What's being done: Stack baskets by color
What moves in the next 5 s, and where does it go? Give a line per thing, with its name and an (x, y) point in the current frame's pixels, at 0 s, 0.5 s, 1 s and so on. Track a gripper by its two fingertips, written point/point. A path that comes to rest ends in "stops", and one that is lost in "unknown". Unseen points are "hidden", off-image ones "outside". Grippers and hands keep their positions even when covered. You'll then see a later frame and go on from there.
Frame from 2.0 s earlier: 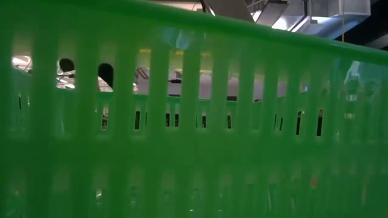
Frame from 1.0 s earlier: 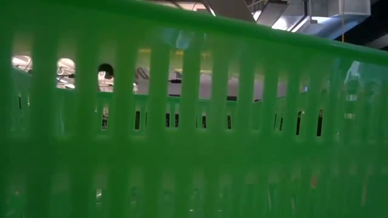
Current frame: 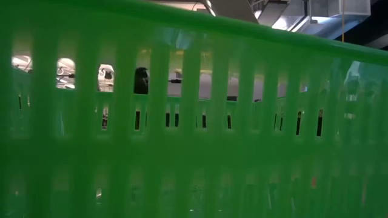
grey plastic basket: (230, 23) (221, 29) (203, 48) (201, 59) (200, 65) (200, 71) (201, 78) (200, 79) (199, 82) (193, 88) (193, 88)
left gripper: (139, 102)/(150, 97) (139, 76)/(149, 78) outside outside outside outside outside outside outside outside outside
right gripper: outside outside (194, 36)/(201, 38) (192, 48)/(199, 50) (191, 55)/(198, 56) (191, 58)/(198, 59) (190, 60)/(199, 61) (185, 58)/(201, 59) (182, 56)/(203, 58) (179, 48)/(203, 51) outside

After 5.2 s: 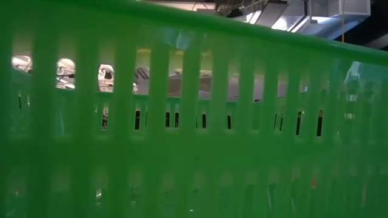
grey plastic basket: (193, 88) (193, 88) (194, 88) (195, 87) (197, 87) (198, 87) (200, 87) (200, 87) (200, 87) (201, 87) (207, 87)
left gripper: outside (139, 74)/(149, 73) (144, 76)/(154, 75) (151, 80)/(162, 78) (157, 84)/(170, 81) (159, 85)/(171, 82) (159, 85)/(170, 82) (159, 85)/(170, 82) (159, 85)/(170, 82) (159, 82)/(170, 79) outside
right gripper: outside (219, 38)/(242, 41) (218, 52)/(242, 54) (218, 63)/(241, 64) (218, 74)/(240, 74) (217, 73)/(236, 73) (216, 70)/(231, 70) (214, 68)/(227, 69) (213, 70)/(223, 70) (211, 77)/(219, 77) (211, 75)/(218, 75)

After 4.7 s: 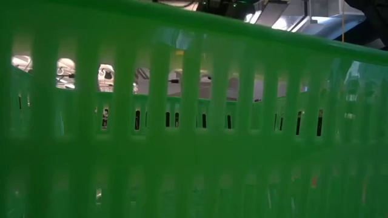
grey plastic basket: (205, 87) (209, 87) (212, 85) (210, 83) (209, 82) (206, 82) (202, 83) (198, 86) (195, 89) stops
right gripper: (209, 79)/(217, 79) (212, 73)/(219, 73) (212, 68)/(219, 68) (206, 63)/(214, 63) (203, 61)/(210, 61) (202, 61)/(209, 61) (198, 61)/(206, 62) (192, 64)/(203, 64) (186, 66)/(201, 67) (191, 53)/(211, 55) (206, 34)/(226, 37)

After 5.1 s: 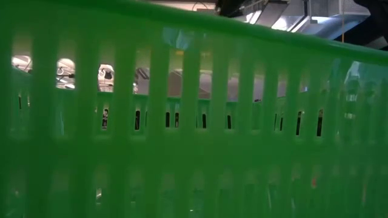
grey plastic basket: (194, 90) (194, 90) (194, 90) (194, 90) (193, 87) (196, 71) (199, 70) (201, 80) (203, 89) (205, 97) (206, 104)
left gripper: outside outside outside (153, 79)/(165, 76) (157, 79)/(164, 77) (160, 63)/(166, 61) (163, 59)/(169, 58) (168, 67)/(174, 67) (170, 76)/(177, 75) (165, 84)/(175, 84) (160, 92)/(173, 93)

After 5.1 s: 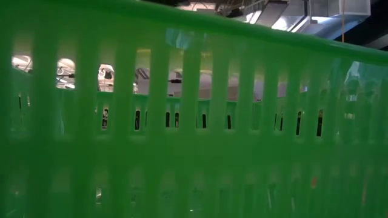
right gripper: outside outside outside (218, 105)/(234, 108) (208, 95)/(231, 100) (221, 64)/(242, 67) (232, 68)/(254, 71) (238, 74)/(259, 78) (235, 86)/(255, 92) (232, 98)/(251, 106) (241, 99)/(260, 106)

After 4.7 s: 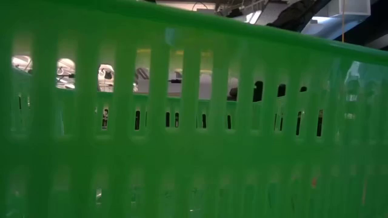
right gripper: (230, 103)/(250, 112) (248, 96)/(267, 102) (266, 89)/(285, 93) (284, 110)/(303, 113) (283, 120)/(301, 123) (274, 115)/(294, 118) (255, 88)/(276, 91) (235, 69)/(256, 72) (219, 76)/(240, 77) (208, 92)/(229, 90) (211, 103)/(230, 108)

